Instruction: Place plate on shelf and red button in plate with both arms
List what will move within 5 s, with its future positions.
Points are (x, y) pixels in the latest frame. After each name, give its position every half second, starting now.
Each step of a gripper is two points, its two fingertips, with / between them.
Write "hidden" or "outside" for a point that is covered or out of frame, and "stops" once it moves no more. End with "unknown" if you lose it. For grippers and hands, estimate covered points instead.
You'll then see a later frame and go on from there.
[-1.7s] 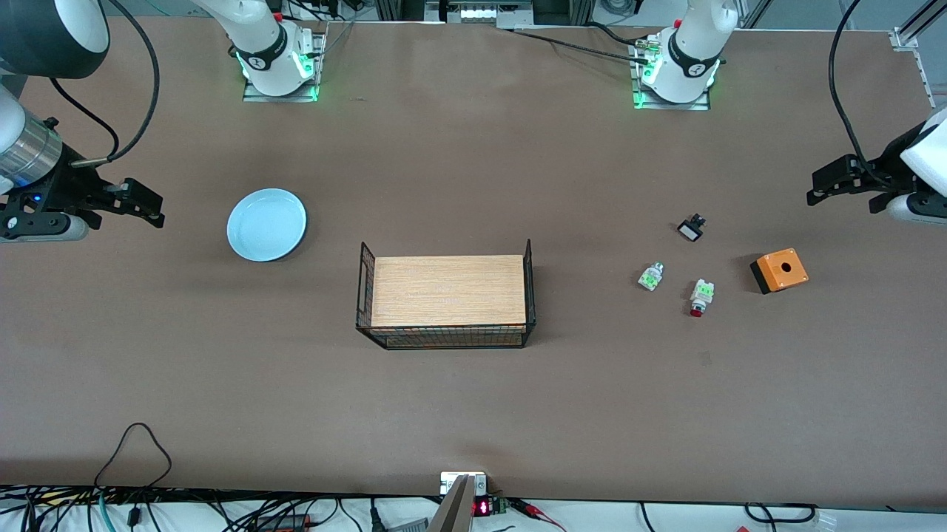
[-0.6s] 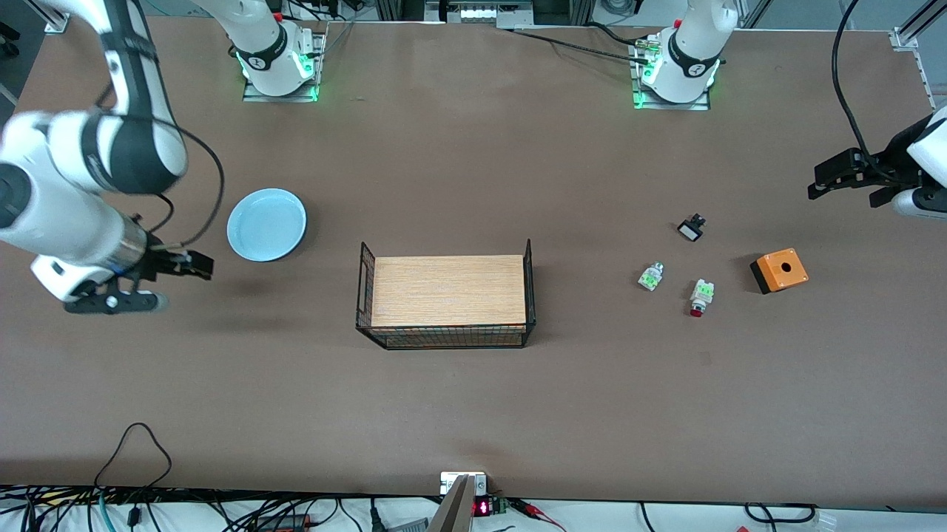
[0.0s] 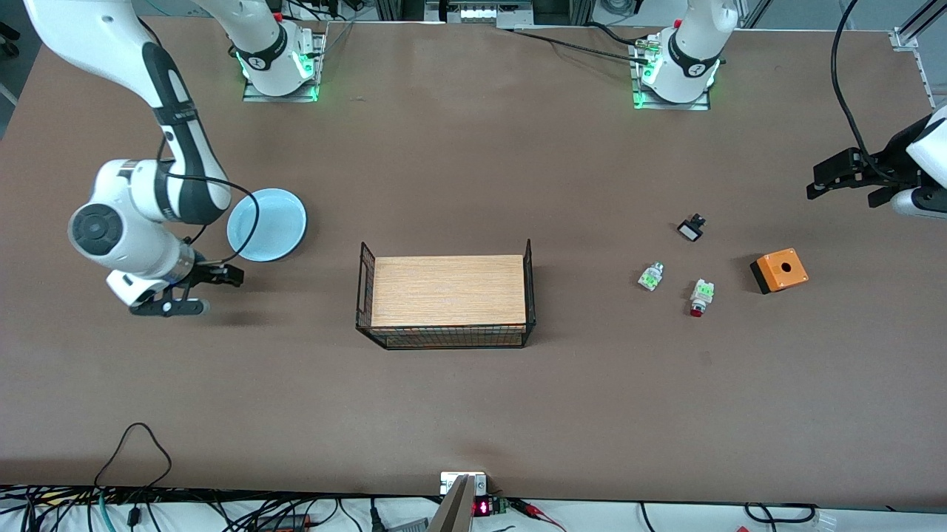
light blue plate: (266, 225) (266, 225) (266, 225) (266, 225) (266, 225) (266, 224) (264, 221) (259, 217) (279, 215) (322, 215) (369, 228)
robot's right gripper: (193, 282)/(235, 282) (208, 263)/(246, 261) (202, 253)/(242, 246) (203, 243)/(240, 234) (215, 236)/(246, 227) (224, 229)/(234, 227) (226, 223)/(229, 223) (217, 216)/(218, 216) (218, 205)/(219, 205) (288, 179)/(289, 180) (353, 185)/(354, 186)

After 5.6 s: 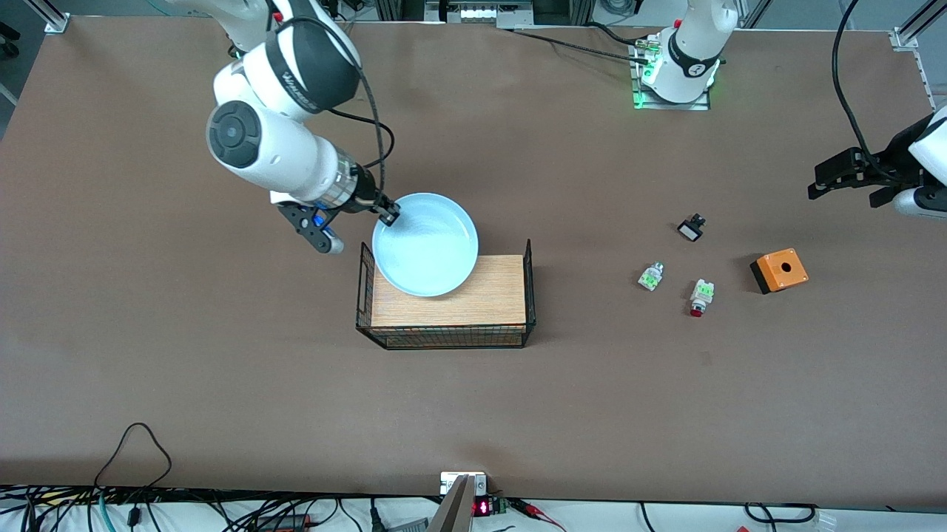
light blue plate: (425, 244) (437, 261) (438, 274) (440, 280) stops
red push button: (701, 297) (701, 297) (701, 297) (701, 297) (701, 297) (701, 297) (701, 297) (702, 298) (698, 287) (656, 269) (555, 260)
robot's left gripper: (811, 194)/(869, 202) (811, 194)/(868, 202) (791, 202)/(846, 210) (747, 236)/(794, 255) (709, 270)/(749, 291) (694, 284)/(731, 304) (690, 290)/(721, 306) (695, 294)/(711, 303) (703, 275)/(720, 284) (652, 254)/(671, 262) (541, 234)/(562, 239)
robot's right gripper: (392, 208)/(393, 209) (411, 225)/(412, 226) (409, 237)/(410, 238) (410, 247)/(412, 248) (395, 248)/(415, 267) (351, 210)/(388, 233) (216, 219)/(269, 231) (89, 229)/(146, 235) (79, 218)/(137, 221) (82, 196)/(139, 199) (99, 204)/(156, 205)

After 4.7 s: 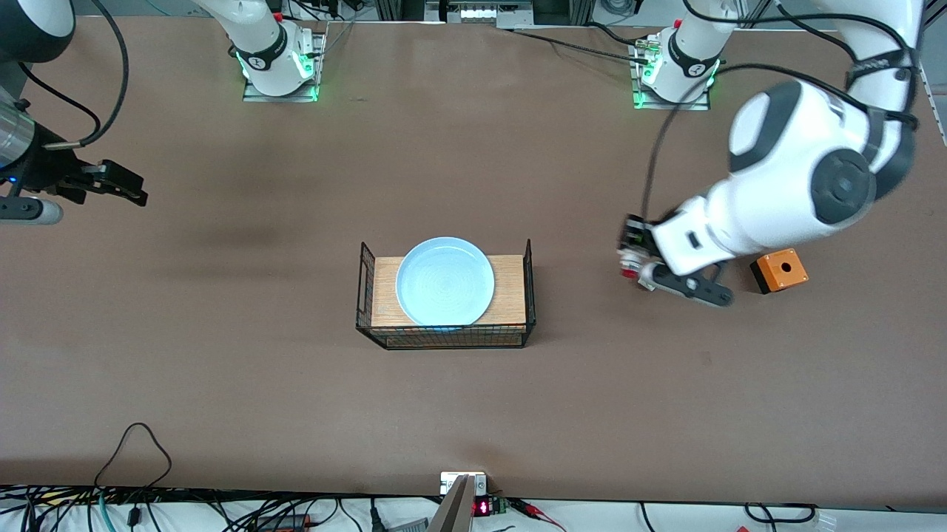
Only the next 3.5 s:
red push button: (632, 263) (519, 261) (458, 289) (446, 285) stops
robot's left gripper: (622, 245)/(642, 252) (504, 248)/(525, 252) (443, 278)/(463, 281) (433, 273)/(452, 276) (432, 275)/(466, 281) (445, 253)/(490, 262) (560, 225)/(613, 229) (693, 213)/(751, 220)

